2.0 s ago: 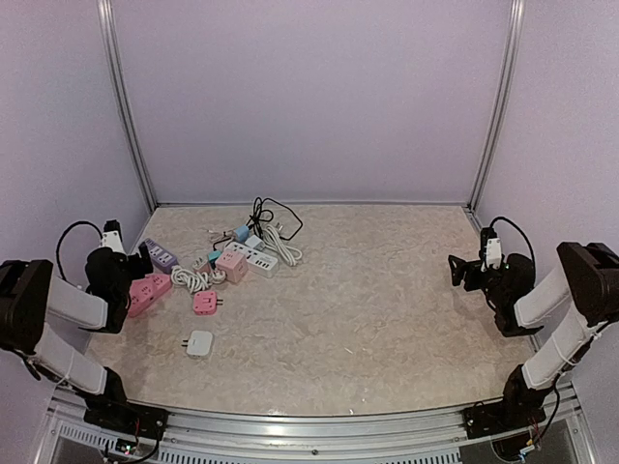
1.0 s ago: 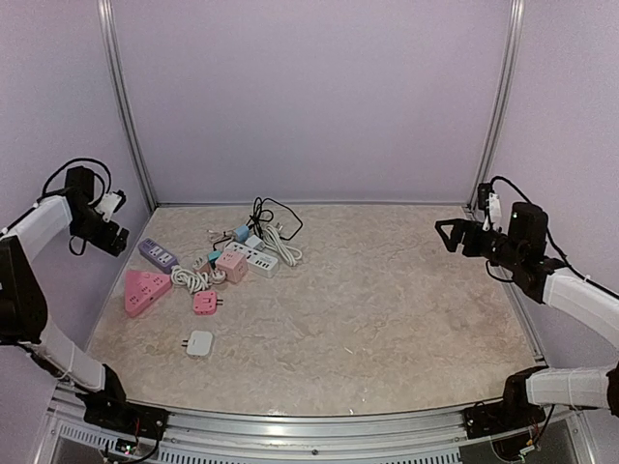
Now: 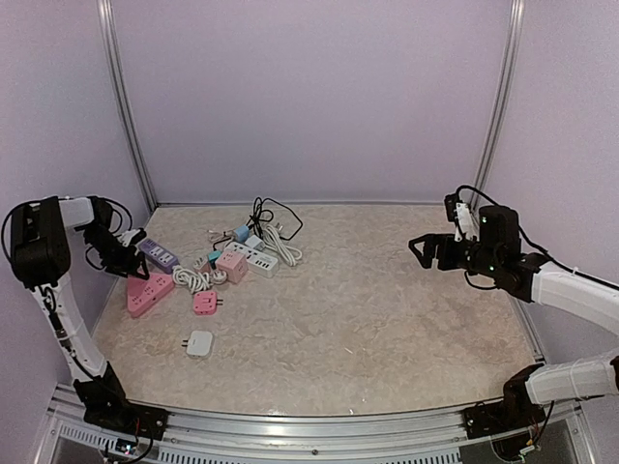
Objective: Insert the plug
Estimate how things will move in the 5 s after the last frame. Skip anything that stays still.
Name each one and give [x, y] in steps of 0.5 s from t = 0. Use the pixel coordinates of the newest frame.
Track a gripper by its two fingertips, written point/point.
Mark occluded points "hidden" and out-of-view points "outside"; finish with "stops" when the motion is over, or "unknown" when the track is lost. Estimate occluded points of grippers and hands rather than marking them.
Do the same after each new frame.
pink triangular power strip: [146, 292] [185, 317] [197, 346] [197, 346] [197, 346] [197, 346] [197, 346] [198, 346] [240, 354] [243, 355] [246, 356]
white plug adapter: [199, 344] [199, 344] [212, 377] [212, 378] hidden hidden hidden hidden [322, 327] stops
small pink plug adapter: [205, 303] [236, 313] [247, 315] [248, 315] [248, 315] [248, 315] [248, 315] [248, 315] [248, 315] [248, 315] hidden
robot's left gripper: [131, 277]/[149, 278] [175, 299]/[187, 305] [184, 318]/[195, 330] [138, 311]/[155, 319] [134, 286]/[155, 294] [132, 292]/[154, 300] [135, 293]/[155, 311] [170, 307]/[174, 340] [222, 306]/[219, 341] [197, 273]/[206, 304] [144, 266]/[168, 285]
robot's right gripper: [410, 243]/[439, 242] [390, 257]/[419, 253] [313, 297]/[345, 279] [202, 374]/[226, 338] [210, 398]/[231, 363] [217, 385]/[231, 361] [292, 348]/[312, 329] [306, 348]/[338, 324] [320, 344]/[356, 324] [271, 322]/[312, 307] [201, 320]/[234, 305]

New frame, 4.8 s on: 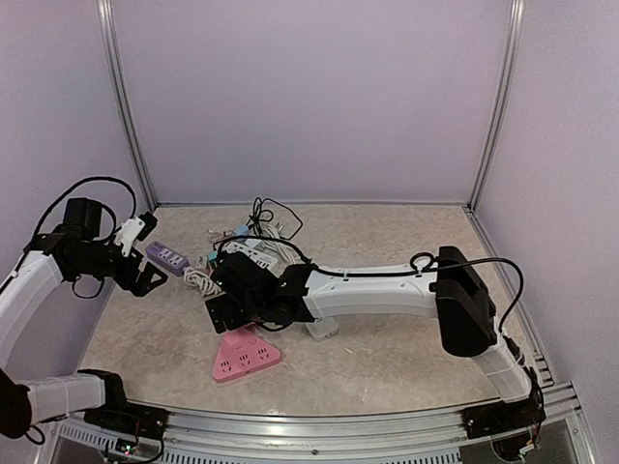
pink triangular power strip: [243, 355] [254, 360] [294, 381] [305, 387] [308, 374] [321, 349] [328, 342] [330, 344] [322, 364] [318, 382] [317, 386]
white plug adapter: [322, 327] [322, 327] hidden hidden hidden [316, 315] [312, 307] hidden hidden hidden hidden
robot's right gripper: [213, 313]/[249, 299] [221, 343]/[248, 325] [265, 393]/[274, 360] [270, 397]/[280, 350] [281, 409]/[316, 377] [336, 381]/[373, 354] [357, 352]/[389, 320] [298, 321]/[333, 307] [284, 353]/[309, 336] [276, 389]/[295, 359] [289, 369]/[315, 343]

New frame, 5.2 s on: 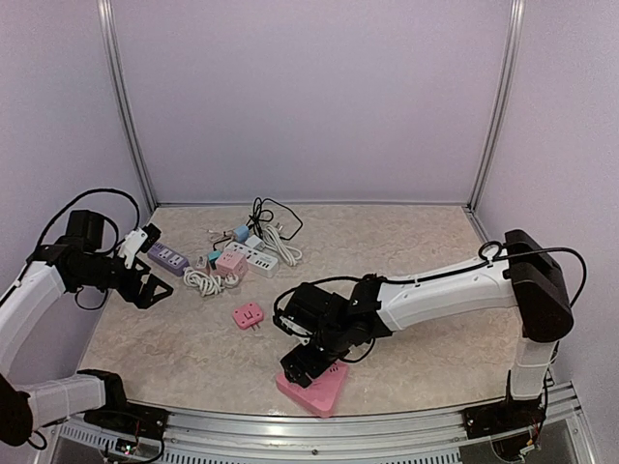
pink triangular power strip: [316, 386] [327, 396] [332, 398] stops
white plug adapter: hidden [312, 307] [312, 307] [312, 307] [312, 307] [312, 307] hidden [289, 262] [263, 288] [269, 288] [269, 289]
robot's left gripper: [149, 270]/[171, 291] [149, 271]/[171, 292] [149, 271]/[171, 292] [145, 272]/[168, 293] [142, 278]/[166, 299] [146, 283]/[169, 303] [148, 281]/[171, 303] [145, 222]/[153, 274] [241, 240]/[229, 284] [261, 267]/[249, 298] [256, 279]/[254, 286]
robot's right gripper: [288, 378]/[316, 355] [301, 390]/[332, 370] [310, 385]/[345, 367] [304, 338]/[344, 321] [299, 266]/[339, 265] [293, 311]/[330, 303] [302, 313]/[323, 307] [281, 271]/[305, 263] [250, 301]/[269, 286] [248, 292]/[264, 276] [249, 296]/[265, 278]

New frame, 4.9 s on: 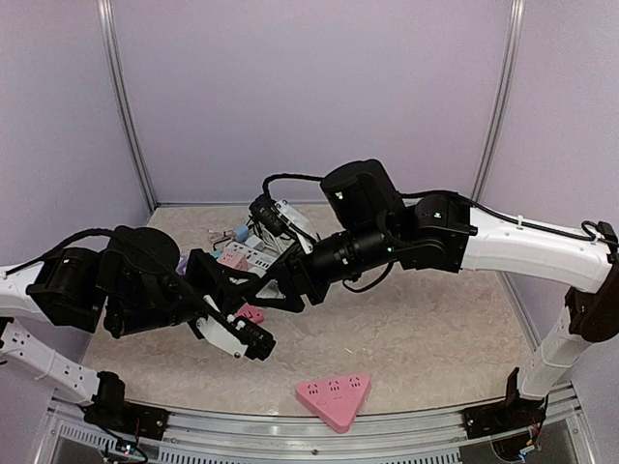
white plug adapter: [269, 289] hidden [279, 236] [274, 236] [275, 249] [303, 313] [306, 339] [309, 365] [311, 382] stops
robot's left gripper: [257, 280]/[254, 286] [248, 224]/[249, 234] [276, 237]/[276, 248] [275, 236]/[274, 247] [267, 201]/[268, 271] [158, 222]/[187, 250] [114, 268]/[146, 268] [149, 269]/[174, 284] [228, 294]/[235, 335] [226, 298]/[237, 338] [219, 295]/[232, 334]
robot's right gripper: [249, 296]/[265, 278] [317, 274]/[332, 226] [295, 243]/[303, 188] [285, 241]/[287, 219] [287, 242]/[289, 236] [311, 322]/[312, 318] [313, 370]/[313, 365] [310, 381]/[309, 377] stops

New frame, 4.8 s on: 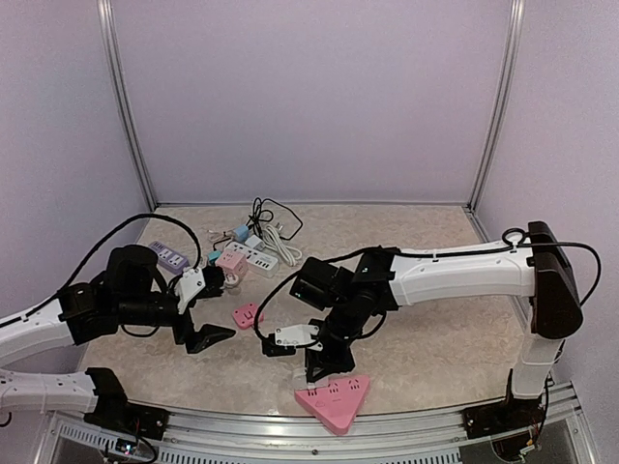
white plug adapter: [310, 380] [315, 380] [316, 380] [312, 375] [310, 373] [311, 375] [314, 376] [316, 373] [313, 371] [311, 374] [309, 363]
robot's left gripper: [220, 293]/[233, 332] [222, 298]/[234, 335] [248, 292]/[260, 332] [238, 274]/[254, 313] [225, 274]/[243, 309] [245, 286]/[259, 322] [271, 324]/[279, 361] [287, 345]/[294, 374] [294, 356]/[298, 381] [299, 373]/[299, 377] [294, 366]/[295, 372]
robot's right gripper: [310, 380]/[310, 375] [315, 384]/[314, 379] [318, 382]/[318, 377] [309, 375]/[309, 370] [310, 378]/[311, 373] [311, 381]/[311, 376] [316, 381]/[316, 376] [321, 376]/[321, 370] [317, 375]/[317, 369] [314, 377]/[314, 371] [317, 388]/[317, 360]

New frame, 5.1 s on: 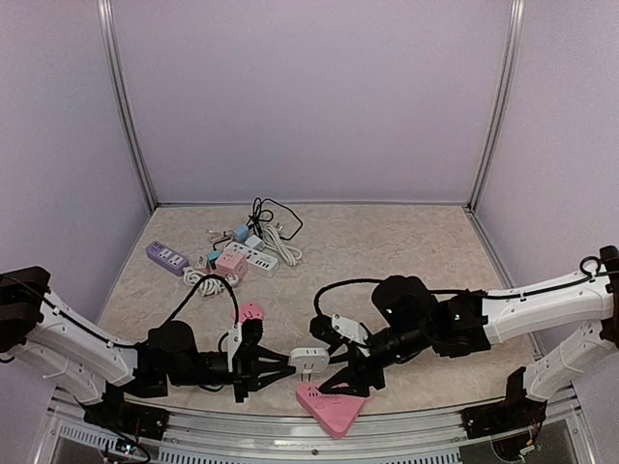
white plug adapter: [309, 361] [309, 359] [309, 359] [309, 359] [309, 359] [309, 368] [313, 385] stops
robot's left gripper: [293, 362]/[294, 367] [293, 359]/[294, 365] [294, 361]/[295, 367] [294, 361]/[295, 367] [294, 361]/[295, 366] [295, 367]/[295, 373] [286, 348]/[295, 377] [288, 354]/[296, 376] [291, 357]/[299, 376] [294, 362]/[300, 379] [301, 372]/[305, 386]
robot's right gripper: [321, 389]/[322, 361] [309, 377]/[311, 352] [308, 373]/[312, 350] [312, 376]/[316, 351] [322, 375]/[322, 347] [309, 371]/[309, 366] [312, 387]/[312, 382] stops

